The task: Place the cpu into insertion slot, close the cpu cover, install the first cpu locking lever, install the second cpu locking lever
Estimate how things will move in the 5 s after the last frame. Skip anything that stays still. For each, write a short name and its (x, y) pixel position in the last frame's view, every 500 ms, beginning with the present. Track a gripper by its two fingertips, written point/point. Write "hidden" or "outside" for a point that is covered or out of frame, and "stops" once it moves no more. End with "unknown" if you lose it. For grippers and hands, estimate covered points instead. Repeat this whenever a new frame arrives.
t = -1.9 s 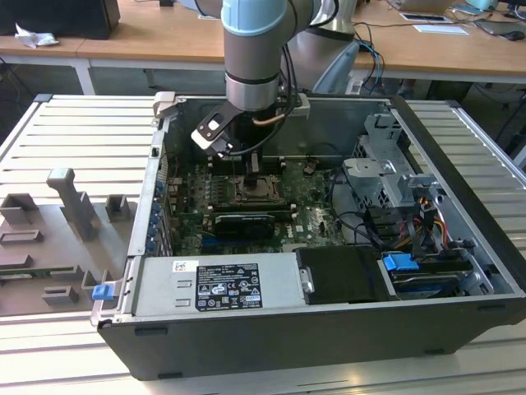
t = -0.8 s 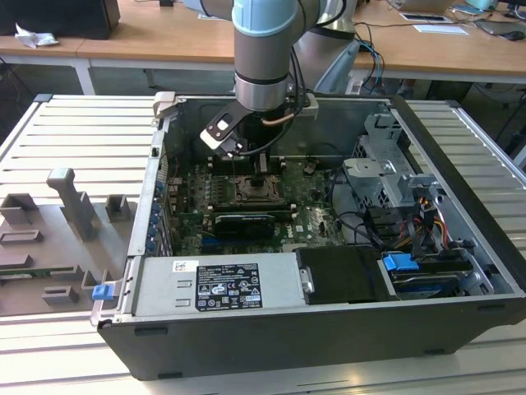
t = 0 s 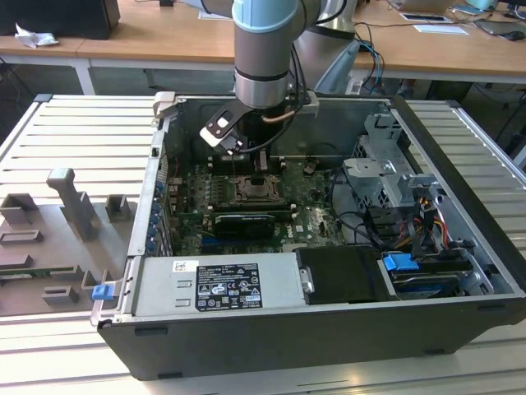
gripper: (258, 186)/(258, 186) (258, 185)/(258, 185) (258, 184)/(258, 184) (258, 182)/(258, 181) (258, 180)/(258, 180) (259, 179)/(258, 178) (259, 177)/(259, 177) (259, 175)/(259, 175) (259, 172)/(259, 172) (260, 166)/(260, 166) (260, 160)/(260, 160)

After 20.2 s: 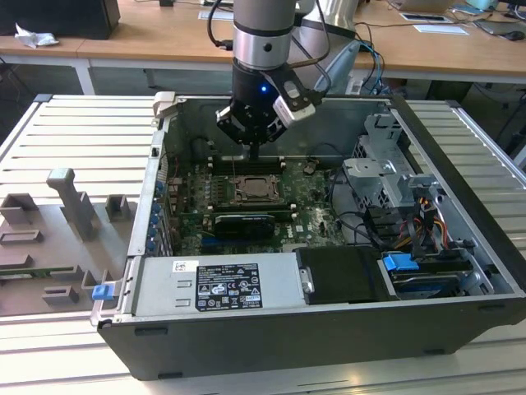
gripper: (254, 162)/(253, 162) (252, 163)/(251, 163) (246, 163)/(245, 163) (242, 163)/(242, 163) (236, 163)/(236, 164) (232, 164)/(231, 164) (226, 164)/(226, 164) (226, 162)/(226, 162) (226, 159)/(225, 159) (230, 158)/(229, 158) (233, 159)/(233, 159)

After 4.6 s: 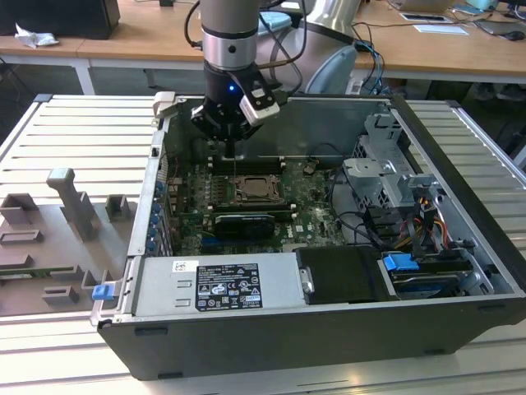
thin metal cpu locking lever: (235, 166) (245, 168) (251, 169) stops
gripper: (230, 158)/(230, 158) (235, 159)/(235, 159) (242, 159)/(242, 159) (244, 159)/(243, 159) (244, 157)/(244, 157) (246, 159)/(246, 159) (250, 164)/(249, 164) (251, 165)/(251, 165) (253, 166)/(253, 166) stops

